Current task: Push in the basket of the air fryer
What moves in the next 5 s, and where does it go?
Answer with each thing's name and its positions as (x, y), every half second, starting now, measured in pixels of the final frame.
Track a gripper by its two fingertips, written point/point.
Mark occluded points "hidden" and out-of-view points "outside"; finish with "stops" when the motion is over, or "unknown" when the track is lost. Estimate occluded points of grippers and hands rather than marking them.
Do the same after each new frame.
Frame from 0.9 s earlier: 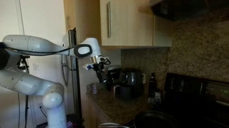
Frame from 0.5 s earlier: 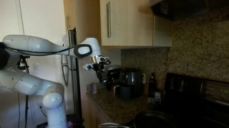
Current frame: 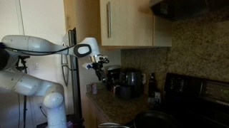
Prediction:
gripper: (105, 83)/(100, 81) (101, 82)/(96, 79) (102, 85)/(97, 82) (102, 85)/(98, 82) (99, 91)/(94, 88) (107, 89)/(102, 87) (108, 89)/(103, 87) (114, 88)/(109, 86) (118, 89)/(114, 87) (119, 90)/(115, 88) (123, 89)/(119, 87)

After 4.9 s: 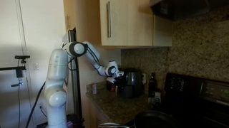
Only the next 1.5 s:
gripper: (122, 90)/(118, 88) (124, 89)/(120, 87) (123, 89)/(119, 86) (121, 85)/(117, 85)

